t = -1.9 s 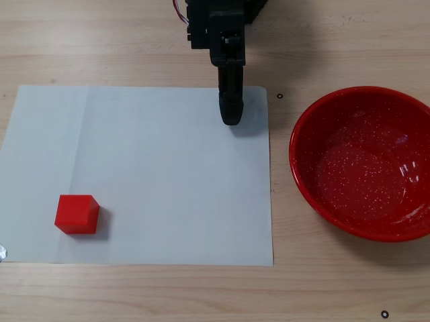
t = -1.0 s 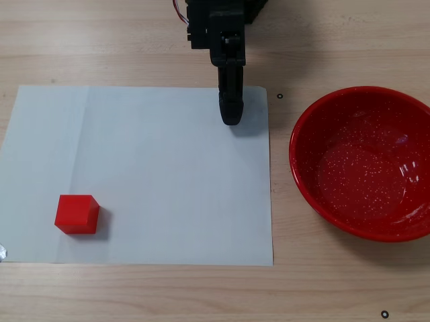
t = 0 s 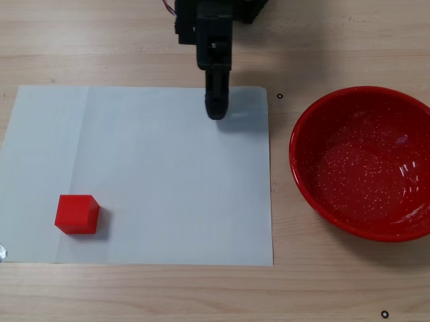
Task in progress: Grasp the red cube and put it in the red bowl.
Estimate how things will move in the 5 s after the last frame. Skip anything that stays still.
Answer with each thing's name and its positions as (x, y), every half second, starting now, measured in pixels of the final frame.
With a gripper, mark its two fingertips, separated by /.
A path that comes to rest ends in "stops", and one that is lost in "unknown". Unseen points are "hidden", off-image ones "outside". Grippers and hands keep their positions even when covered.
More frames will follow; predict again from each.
black robot gripper: (216, 117)/(216, 113) (187, 109)/(188, 104) (148, 103)/(150, 99) (114, 137)/(131, 104) (81, 170)/(111, 108) (61, 203)/(98, 129) (50, 229)/(88, 151) (51, 242)/(87, 165) (56, 247)/(88, 172) (62, 252)/(89, 179) (66, 245)/(87, 188)

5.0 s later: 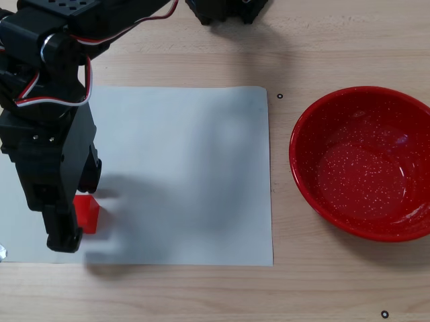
red cube: (77, 214) (67, 193) (74, 186) (82, 164) (140, 136) (258, 115) (341, 111) (345, 148) (347, 177) stops
black robot gripper: (66, 245)/(87, 188) (59, 212)/(77, 173) (68, 206)/(85, 165) (79, 182)/(94, 139) (144, 150)/(146, 111) (275, 123)/(255, 88) (368, 112)/(331, 77) (385, 120)/(342, 83) (391, 124)/(350, 91) (350, 115)/(338, 101) (303, 106)/(297, 97)

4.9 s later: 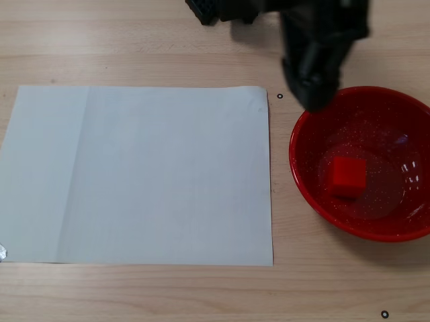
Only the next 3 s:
black robot gripper: (313, 106)/(306, 96) (261, 107)/(257, 99) (218, 110)/(218, 103) (219, 116)/(219, 111) (218, 127)/(218, 122) (225, 127)/(225, 122) (232, 123)/(232, 119)

